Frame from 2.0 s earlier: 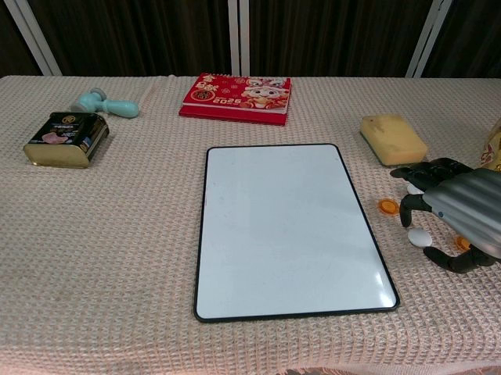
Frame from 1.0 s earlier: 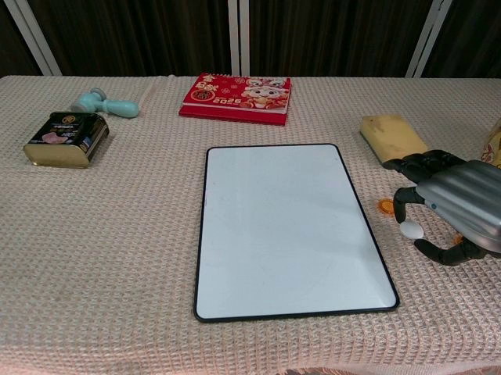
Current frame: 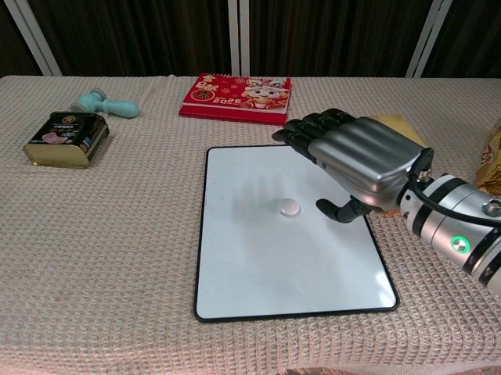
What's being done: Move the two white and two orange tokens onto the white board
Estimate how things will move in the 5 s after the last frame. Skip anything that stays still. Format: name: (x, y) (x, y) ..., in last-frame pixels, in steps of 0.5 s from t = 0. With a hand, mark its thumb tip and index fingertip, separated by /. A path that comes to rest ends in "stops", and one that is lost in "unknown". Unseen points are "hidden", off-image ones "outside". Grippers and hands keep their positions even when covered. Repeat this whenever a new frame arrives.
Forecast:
white round token: hidden (417, 191) (417, 191) (418, 191) (420, 191) (398, 191) (351, 199) (326, 203) (317, 205) (310, 205) (310, 206)
five-fingered robot hand: (319, 204)/(275, 137) (410, 192)/(383, 152) (428, 203)/(407, 175) (424, 206)/(407, 182) (421, 203)/(410, 185) (398, 203)/(387, 185) (352, 211)/(339, 193) (328, 216)/(315, 198) (318, 218)/(306, 200) (312, 217)/(299, 200) (312, 218)/(298, 200)

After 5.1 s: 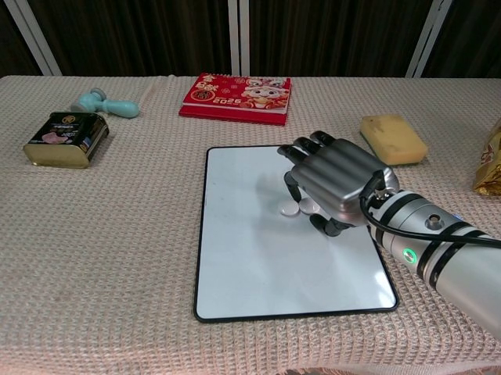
orange round token: hidden hidden (388, 207) (388, 207) (388, 207) (380, 203) (334, 208) (293, 236) (290, 241) stops
five-fingered robot hand: (312, 218)/(298, 200) (336, 207)/(298, 154) (400, 207)/(374, 171) (403, 215)/(383, 188) (398, 218)/(383, 195) (387, 213)/(375, 193) (343, 220)/(328, 198) (305, 243)/(274, 205) (359, 230)/(314, 170) (458, 235)/(426, 191) (484, 254)/(459, 224)

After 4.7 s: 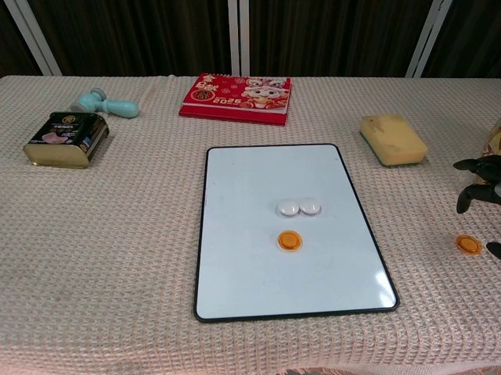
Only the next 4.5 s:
orange round token: (468, 245) (468, 245) (467, 245) (428, 233) (374, 231) (323, 238) (312, 238) (308, 238) stops
five-fingered robot hand: (488, 246)/(460, 211) (481, 259)/(458, 232) (475, 259)/(458, 234) (436, 246)/(418, 222) (381, 243)/(364, 220) (331, 249)/(313, 228) (320, 248)/(302, 228) (317, 249)/(289, 218) (351, 239)/(307, 174) (402, 223)/(352, 132)

